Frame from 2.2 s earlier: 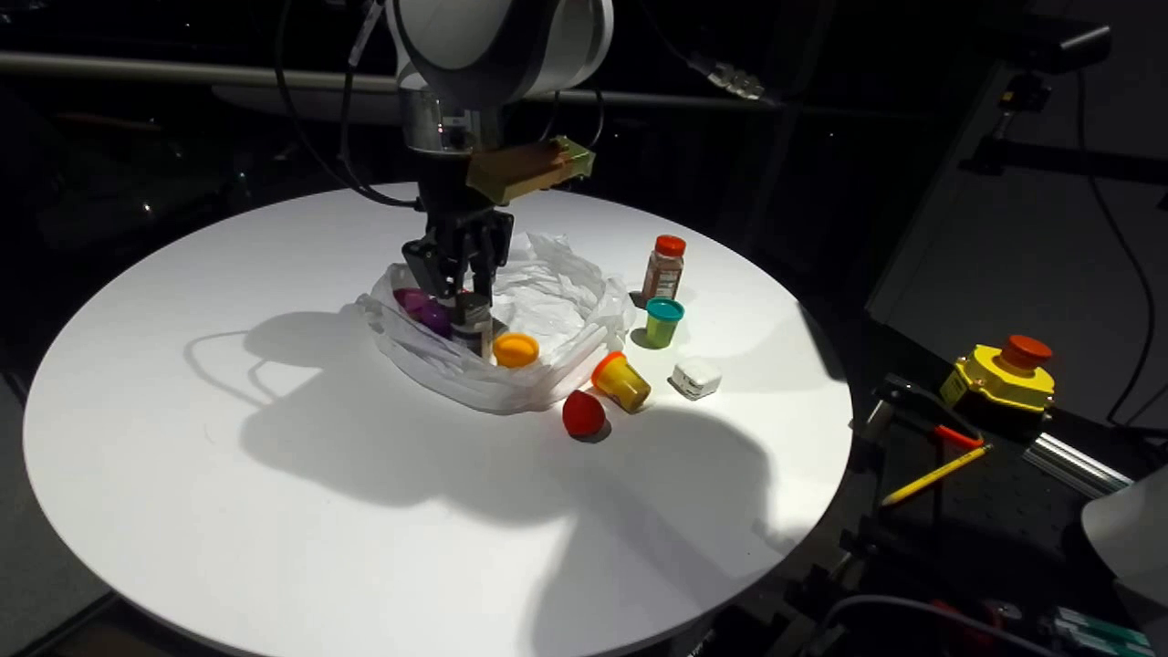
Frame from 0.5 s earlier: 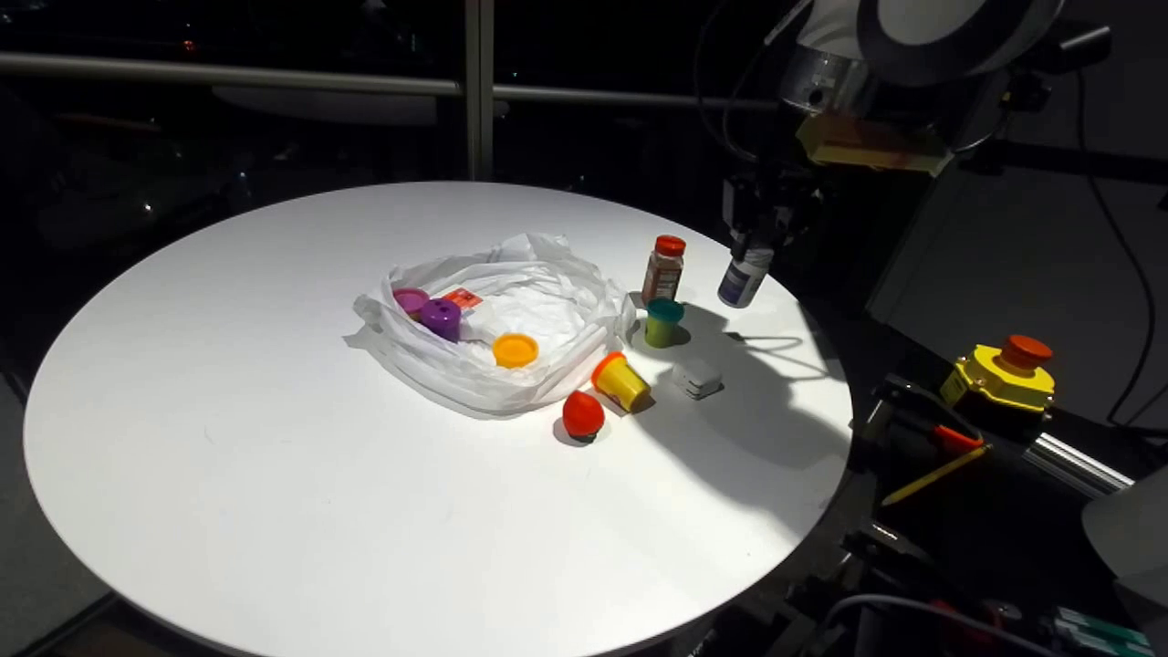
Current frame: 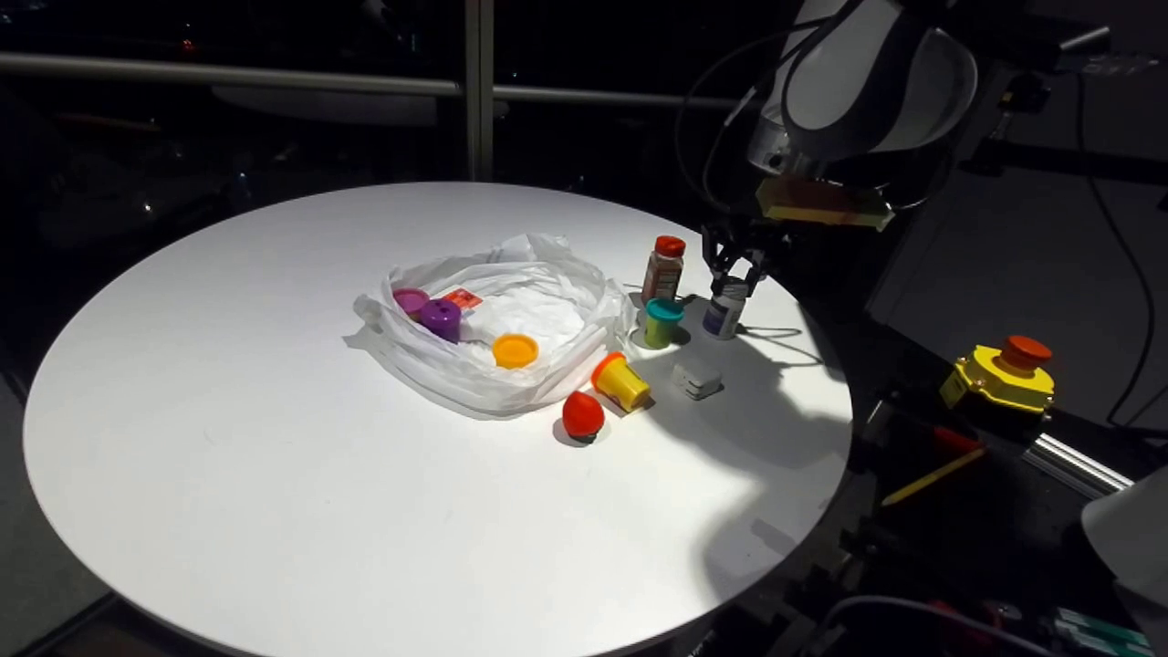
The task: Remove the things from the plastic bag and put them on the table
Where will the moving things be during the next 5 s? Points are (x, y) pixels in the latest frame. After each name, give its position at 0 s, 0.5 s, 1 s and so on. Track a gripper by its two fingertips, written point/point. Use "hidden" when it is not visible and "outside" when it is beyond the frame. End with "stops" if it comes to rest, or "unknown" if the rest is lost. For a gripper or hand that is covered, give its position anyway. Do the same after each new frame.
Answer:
gripper: (743, 293)/(717, 293) (757, 258)/(706, 262) (703, 164)/(644, 178) (598, 236)/(531, 250) (556, 308)/(490, 324) (544, 323)/(478, 340) (541, 334)/(473, 350) (545, 349)/(486, 364) (533, 357)/(498, 365) (529, 311)/(490, 321) (538, 357)/(499, 375)

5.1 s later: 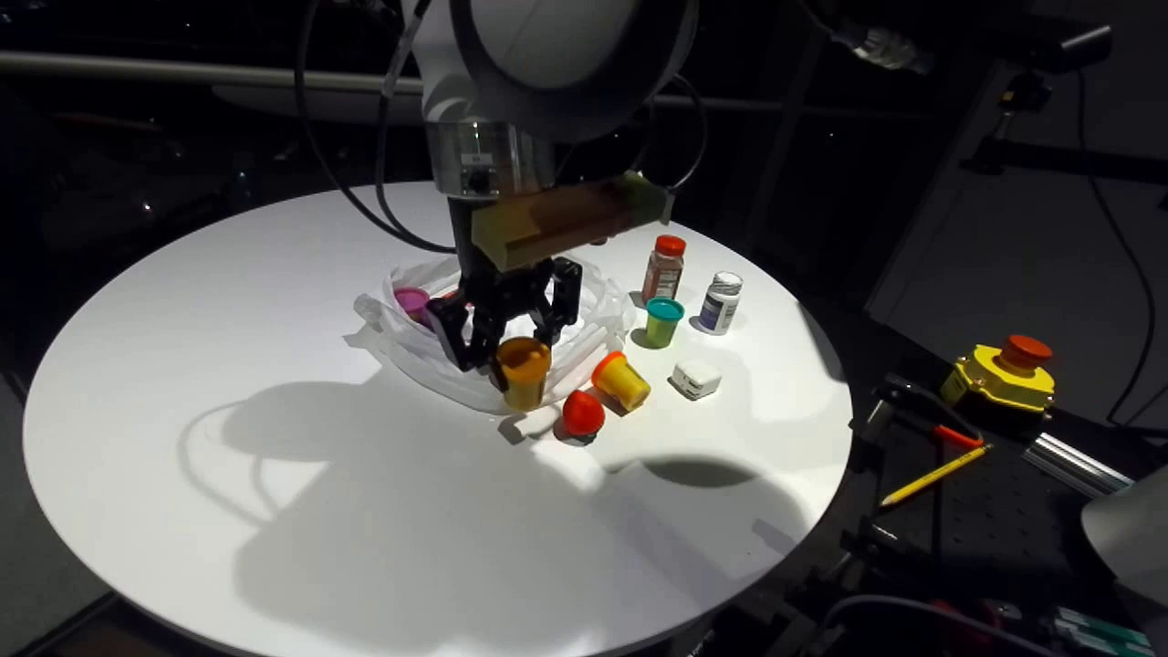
yellow tub with orange lid: (522, 372) (520, 394) (518, 417) (516, 434) stops
purple plastic cup: (438, 323) (438, 323) (438, 323) (438, 323) (438, 323) (439, 323) (439, 323) (440, 323) (445, 321) (452, 309) (477, 273)
gripper: (540, 368)/(502, 387) (537, 419)/(504, 445) (522, 344)/(460, 392) (534, 270)/(478, 304) (520, 274)/(472, 305) (485, 293)/(437, 326) (468, 296)/(420, 327) (463, 292)/(416, 322) (463, 301)/(426, 323) (467, 303)/(439, 317) (488, 241)/(456, 251)

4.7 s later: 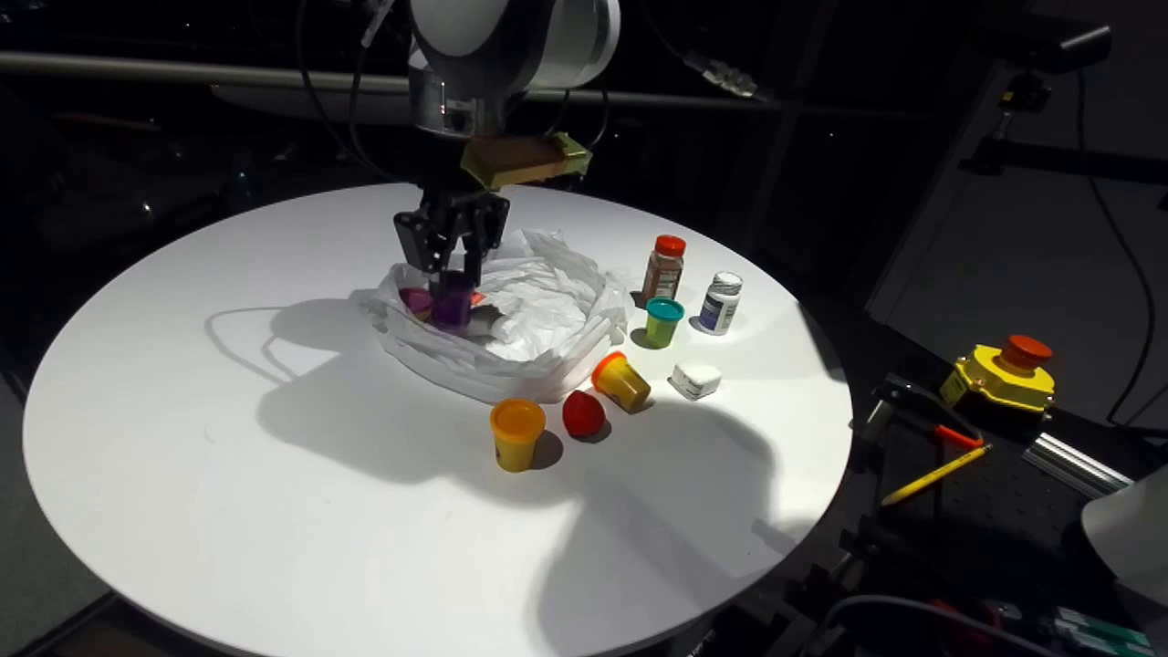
purple plastic cup: (453, 301) (500, 258) (573, 352) (621, 433) (624, 471) stops
gripper: (471, 283)/(442, 295) (520, 237)/(486, 249) (588, 323)/(561, 352) (632, 398)/(616, 438) (635, 433)/(625, 474) (629, 390)/(608, 455) (581, 242)/(537, 276) (530, 275)/(489, 312) (504, 290)/(463, 327) (506, 287)/(464, 321) (490, 296)/(458, 322)

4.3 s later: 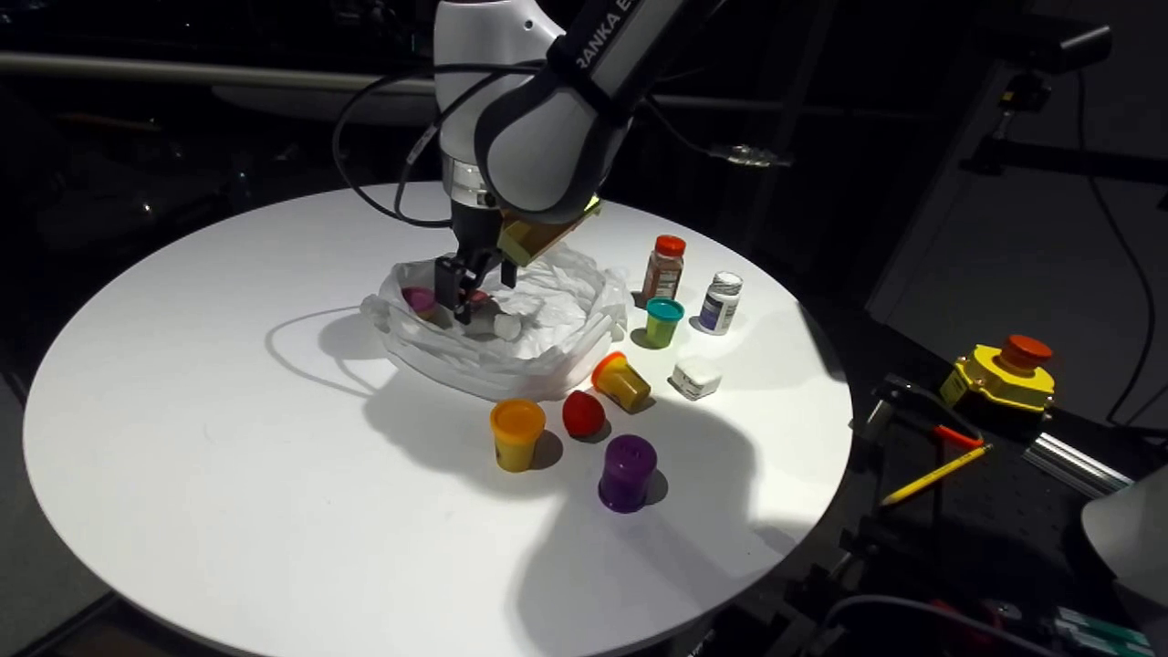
white bottle with red label: (480, 314) (481, 299) (482, 284) (481, 271) (448, 280) (392, 366) (383, 409) stops
gripper: (506, 285)/(465, 319) (498, 291)/(459, 323) (485, 298)/(459, 319) (494, 256)/(465, 276) (460, 256)/(425, 282) (404, 355)/(365, 389) (399, 387)/(354, 427) (432, 318)/(385, 371) (474, 245)/(436, 285) (494, 254)/(459, 287) (482, 289)/(447, 325)

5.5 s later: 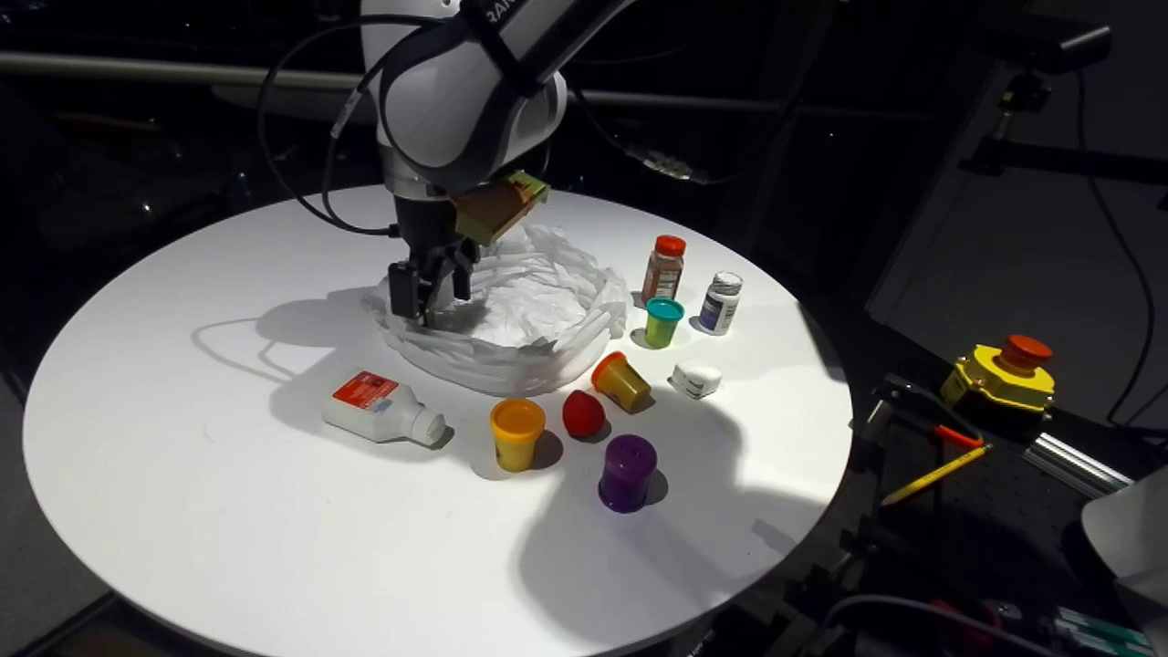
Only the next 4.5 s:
yellow tub with magenta lid: (423, 305) (423, 301) (426, 285) (441, 266) (470, 269) (468, 339) (467, 409) (461, 454) (452, 445) (451, 442)
gripper: (462, 298)/(427, 334) (445, 284)/(412, 315) (437, 298)/(418, 316) (454, 258)/(430, 277) (491, 266)/(466, 291) (482, 372)/(461, 408) (480, 424)/(466, 465) (472, 435)/(458, 477) (473, 360)/(440, 423) (510, 244)/(468, 291)

